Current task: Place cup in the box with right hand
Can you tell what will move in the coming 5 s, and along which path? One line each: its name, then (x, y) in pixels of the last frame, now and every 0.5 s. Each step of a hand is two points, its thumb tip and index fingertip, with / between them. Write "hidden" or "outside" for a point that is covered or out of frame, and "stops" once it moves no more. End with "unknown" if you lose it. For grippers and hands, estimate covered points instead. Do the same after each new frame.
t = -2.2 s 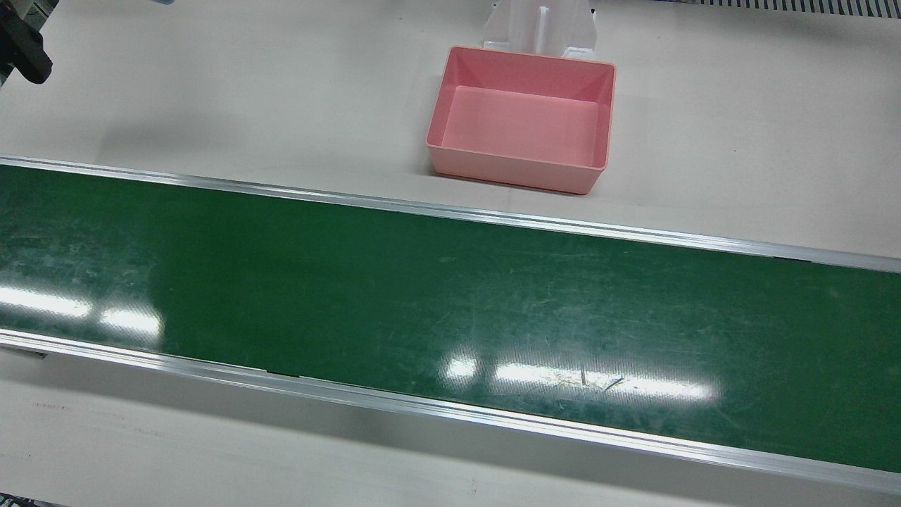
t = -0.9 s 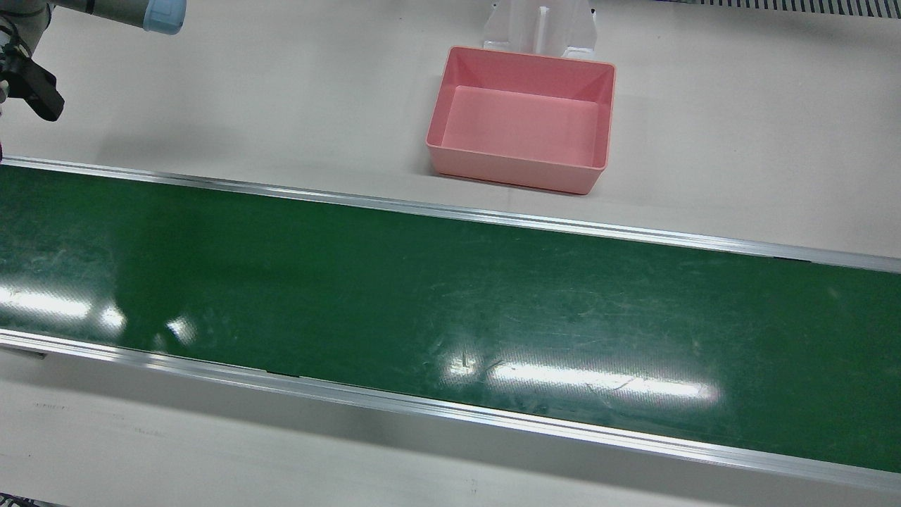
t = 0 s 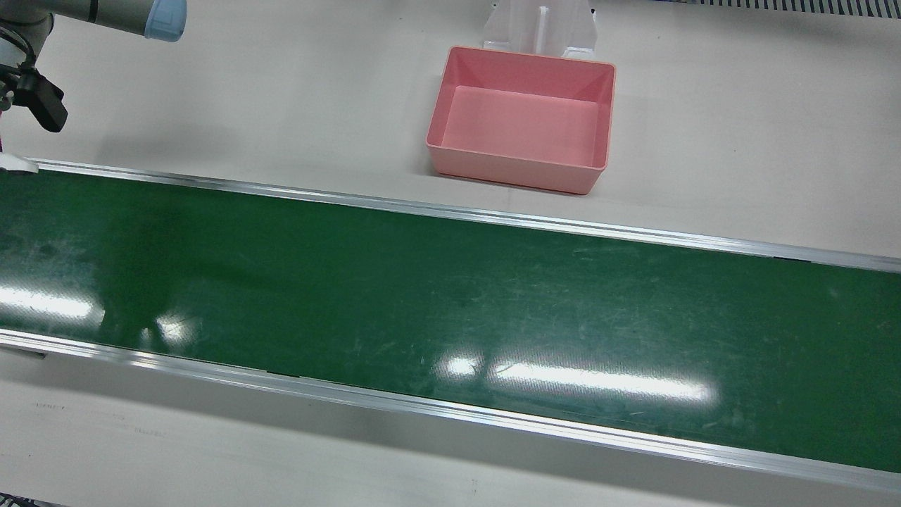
blue plastic cup: hidden hidden hidden (826, 337) (814, 335) (784, 331) (705, 319) (651, 310) (612, 304) (554, 297) (497, 289)
five-fingered robot hand: (38, 169)/(0, 237) (41, 199)/(0, 259) (59, 201)/(7, 280) (87, 185)/(17, 300) (104, 181)/(29, 315) (113, 187)/(42, 322) (123, 186)/(66, 316) (133, 187)/(77, 314) (142, 197)/(81, 316) (151, 223)/(90, 319) (159, 216)/(104, 319)

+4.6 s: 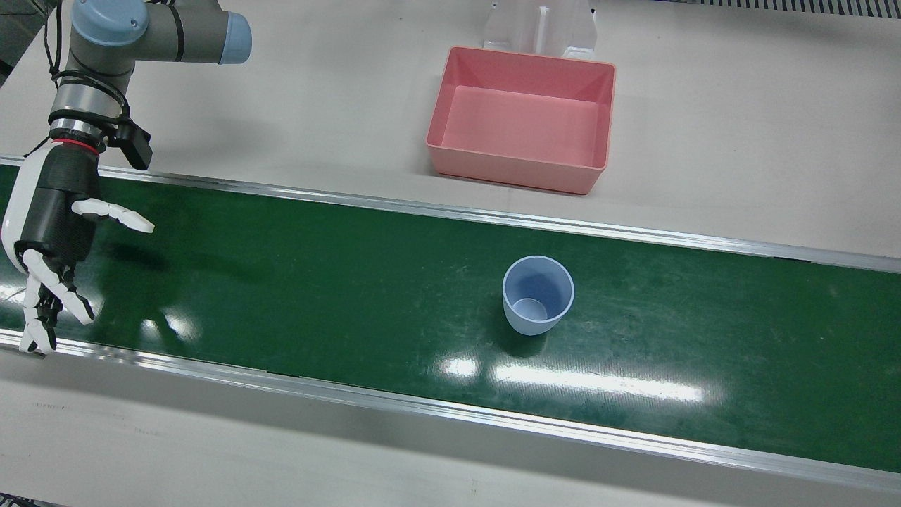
blue plastic cup: (538, 294) (481, 287) (426, 280) (386, 275) (333, 268) (287, 262) (255, 258) (223, 254) (179, 249) (158, 241) (191, 213)
five-fingered robot hand: (153, 230)/(93, 320) (162, 211)/(108, 318) (170, 195)/(123, 316) (181, 191)/(138, 313) (195, 191)/(155, 310) (202, 191)/(165, 308) (203, 188)/(168, 307) (204, 185)/(171, 306) (208, 198)/(174, 308) (201, 227)/(176, 288) (227, 213)/(222, 249)

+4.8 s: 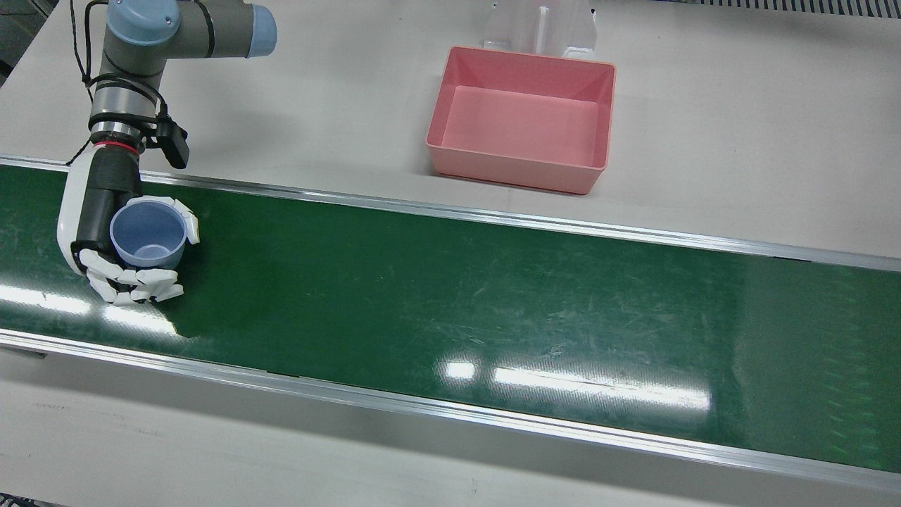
blue plastic cup: (149, 237) (233, 189) (317, 141) (401, 94) (463, 72) (502, 61) (498, 71) (491, 88) (486, 101) stops
five-fingered robot hand: (197, 242)/(177, 276) (258, 184)/(268, 222) (319, 125)/(358, 169) (379, 67)/(448, 115) (445, 46)/(503, 85) (496, 23)/(543, 78) (508, 6)/(550, 95) (500, 4)/(550, 92) (477, 2)/(529, 94) (431, 0)/(477, 105) (415, 0)/(456, 108)

